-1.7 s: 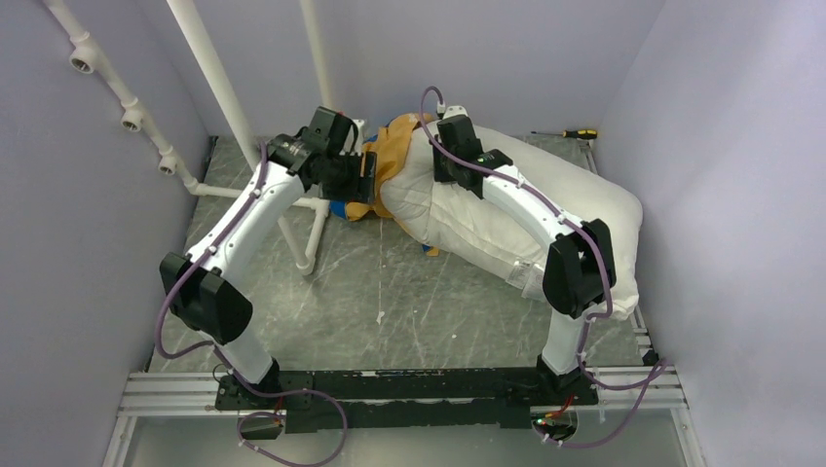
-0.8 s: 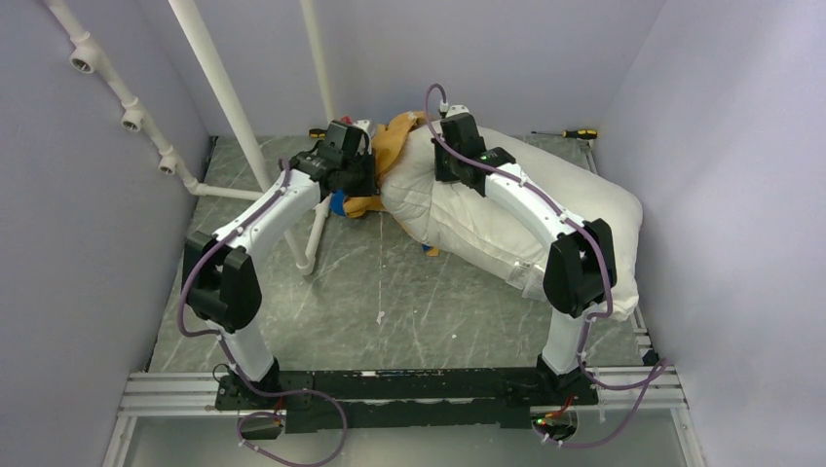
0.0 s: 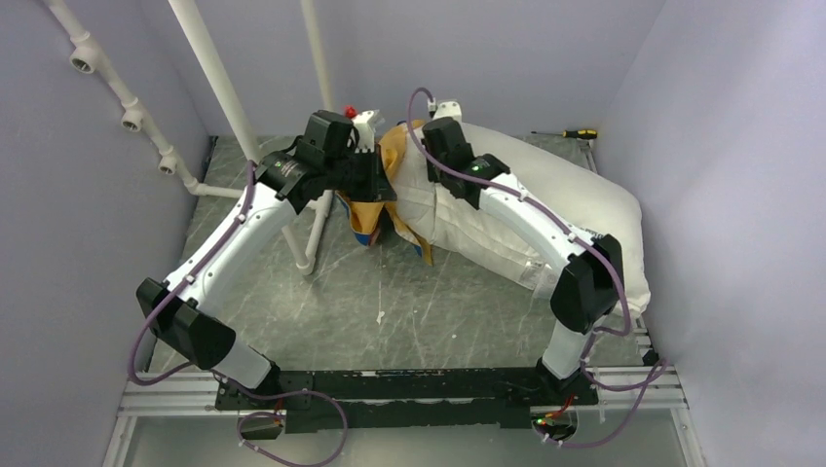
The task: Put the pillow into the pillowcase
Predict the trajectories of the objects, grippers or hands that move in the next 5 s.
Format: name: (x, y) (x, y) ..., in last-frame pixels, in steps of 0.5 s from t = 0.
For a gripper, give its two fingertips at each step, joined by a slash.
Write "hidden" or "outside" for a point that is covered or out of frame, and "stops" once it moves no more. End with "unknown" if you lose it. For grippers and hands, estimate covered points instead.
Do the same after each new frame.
white pillow: (521, 212) (519, 216) (518, 219) (518, 219) (514, 218) (510, 217) (507, 220) (503, 226) (501, 230) stops
orange and blue pillowcase: (385, 192) (381, 201) (378, 209) (377, 209) (374, 211) (371, 212) (364, 223) (358, 238) (356, 244) stops
long white pipe: (243, 133) (243, 133) (243, 133) (243, 133) (243, 133) (243, 133) (243, 133) (243, 133) (243, 133) (237, 134) (219, 140)
robot's left gripper: (397, 197)/(397, 197) (405, 230)/(405, 230) (401, 231)/(401, 231) (397, 230)/(397, 230) (403, 220)/(403, 220) (424, 200)/(424, 200) (437, 214)/(437, 214) (406, 196)/(437, 207) (359, 170)/(393, 169) (380, 181)/(380, 181) (360, 171)/(360, 171)
robot's right gripper: (440, 164)/(441, 164) (427, 191)/(428, 191) (431, 199)/(463, 194) (407, 235)/(427, 227) (404, 216)/(405, 216) (394, 200)/(394, 200) (377, 217)/(377, 217) (377, 238)/(378, 238) (384, 250)/(385, 250) (392, 244)/(413, 236) (402, 168)/(432, 163)

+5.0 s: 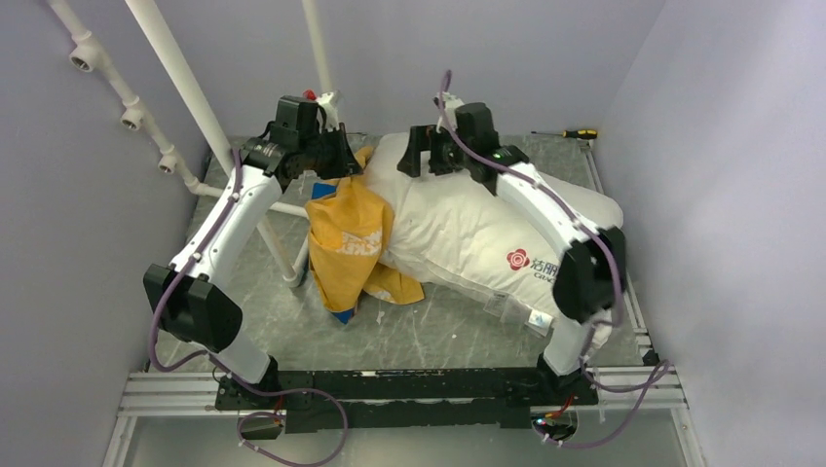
white pillow: (497, 232) (494, 236) (487, 250) (482, 257) (483, 259) (484, 259) (484, 259) (484, 259) (484, 259) (483, 258) (481, 248)
orange and blue pillowcase: (352, 244) (351, 244) (341, 261) (333, 269) (333, 268) (337, 267) (340, 267) (336, 266) stops
long white pipe: (217, 141) (217, 141) (184, 146) (177, 147) stops
robot's left gripper: (362, 171)/(362, 171) (364, 176)/(364, 176) (350, 209)/(350, 209) (343, 211)/(343, 211) (348, 187)/(348, 187) (382, 189)/(382, 189) (384, 211)/(400, 220) (332, 169)/(370, 168) (352, 184)/(354, 184) (340, 188)/(365, 184) (352, 186)/(352, 186)
robot's right gripper: (399, 168)/(429, 163) (403, 187)/(403, 187) (401, 223)/(401, 223) (397, 255)/(397, 255) (396, 276)/(396, 276) (384, 274)/(384, 274) (392, 264)/(392, 264) (394, 266)/(394, 266) (394, 265)/(394, 264) (393, 261)/(393, 261) (388, 240)/(402, 222)

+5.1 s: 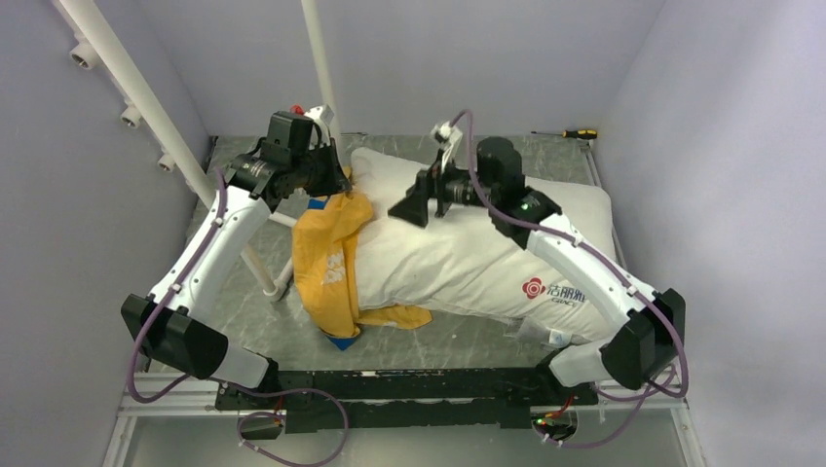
white pillow: (480, 244) (479, 247) (478, 254) (474, 265) (474, 268) (476, 261) (488, 249) (516, 235) stops
orange and blue pillowcase: (333, 266) (331, 267) (325, 270) (319, 272) (327, 266) (343, 251) (359, 231) (384, 199) (388, 199) stops
robot's left gripper: (351, 187)/(351, 187) (349, 190)/(349, 190) (338, 188)/(338, 188) (336, 179)/(336, 179) (361, 171)/(361, 171) (415, 154)/(415, 154) (453, 162)/(453, 162) (507, 157)/(507, 157) (513, 175)/(513, 175) (504, 187)/(504, 187) (469, 203)/(469, 203)
robot's right gripper: (390, 210)/(407, 192) (375, 164)/(397, 161) (387, 189)/(387, 189) (381, 213)/(381, 213) (368, 224)/(369, 224) (391, 181)/(391, 181) (411, 154)/(411, 154) (460, 125)/(460, 125) (448, 138)/(449, 138) (449, 143)/(450, 143) (461, 151)/(485, 165)

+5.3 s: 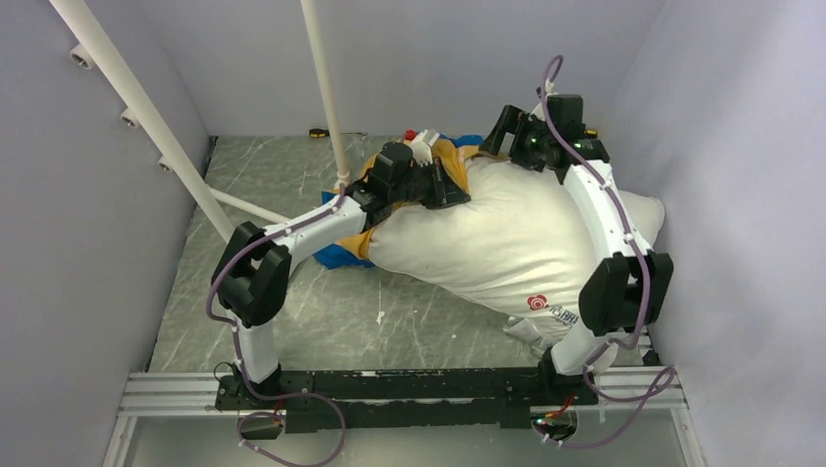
white pillow: (514, 239) (513, 239) (514, 228) (515, 219) (515, 219) (516, 218) (518, 216) (519, 215) (519, 215) (514, 215) (504, 216)
orange and blue pillowcase: (390, 204) (386, 203) (378, 200) (374, 197) (374, 197) (374, 198) (375, 200) (376, 201) (375, 201) (370, 208) (361, 223)
robot's left gripper: (470, 200)/(470, 200) (464, 195)/(471, 195) (381, 200)/(412, 202) (360, 234)/(379, 234) (367, 228)/(367, 228) (370, 223)/(370, 223) (397, 240)/(397, 240) (379, 221)/(399, 223) (376, 225)/(381, 226) (382, 220)/(382, 220) (412, 222)/(412, 222)
robot's right gripper: (482, 148)/(512, 159) (480, 159)/(506, 167) (422, 216)/(445, 218) (418, 219)/(443, 222) (418, 221)/(444, 222) (418, 237)/(449, 229) (419, 227)/(419, 226) (424, 211)/(425, 211) (421, 216)/(422, 215) (420, 211)/(420, 211) (407, 211)/(407, 210)

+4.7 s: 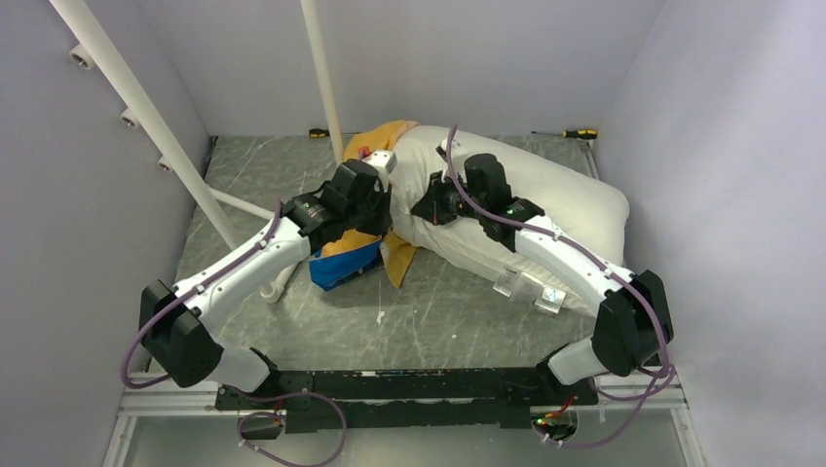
white pillow: (508, 214) (500, 218) (497, 221) (494, 223) (494, 223) (494, 222) (493, 222) (491, 225) stops
orange and blue pillowcase: (365, 214) (357, 232) (350, 240) (346, 240) (346, 240) (348, 240) (348, 241) (346, 247) (345, 255) (347, 272) (357, 297)
robot's left gripper: (392, 222)/(392, 222) (421, 227)/(421, 227) (429, 231)/(430, 232) (370, 214)/(398, 219) (350, 255)/(374, 259) (360, 241)/(360, 241) (369, 241)/(369, 241) (371, 248)/(371, 248) (399, 249)/(399, 249) (403, 255)/(403, 255) (431, 245)/(431, 245)
robot's right gripper: (412, 210)/(413, 210) (400, 216)/(400, 215) (394, 229)/(394, 229) (390, 238)/(391, 237) (392, 235)/(392, 235) (392, 235)/(393, 235) (395, 224)/(407, 215) (377, 223)/(385, 221) (360, 241)/(360, 241) (359, 247)/(359, 247) (354, 240)/(354, 240)

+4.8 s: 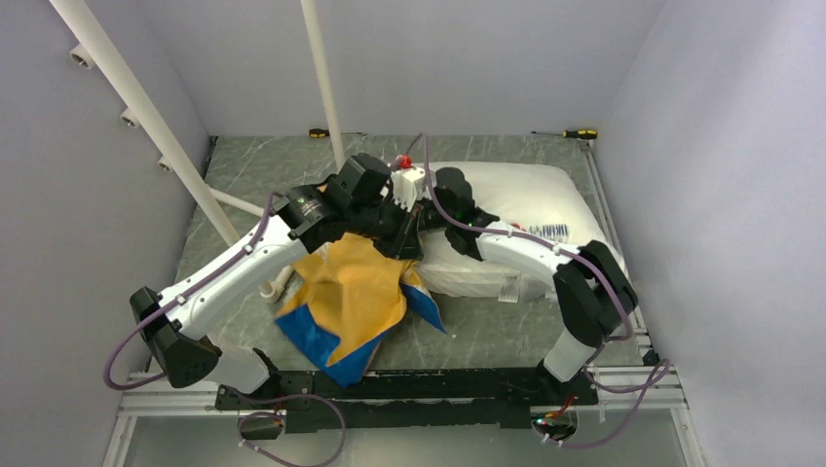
white pillow: (490, 231) (500, 229) (504, 229) (504, 232) (497, 237) (486, 243) (476, 249) stops
orange and blue pillowcase: (354, 294) (364, 302) (365, 309) (360, 315) (357, 320) (356, 323) (355, 326) (355, 326) (359, 320) (364, 309) (365, 301)
robot's left gripper: (425, 257)/(425, 257) (448, 234)/(448, 234) (450, 231)/(472, 240) (417, 247)/(436, 264) (404, 258)/(418, 268) (356, 218)/(383, 225) (326, 222)/(362, 223) (329, 251)/(345, 246) (349, 225)/(349, 225) (417, 184)/(417, 184) (402, 207)/(402, 207)
robot's right gripper: (358, 247)/(358, 247) (360, 255)/(360, 255) (374, 263)/(374, 263) (367, 274)/(367, 274) (370, 266)/(375, 260) (430, 200)/(457, 201) (451, 212)/(483, 208) (406, 227)/(434, 216) (391, 241)/(403, 233) (393, 239)/(393, 239) (451, 230)/(483, 230)

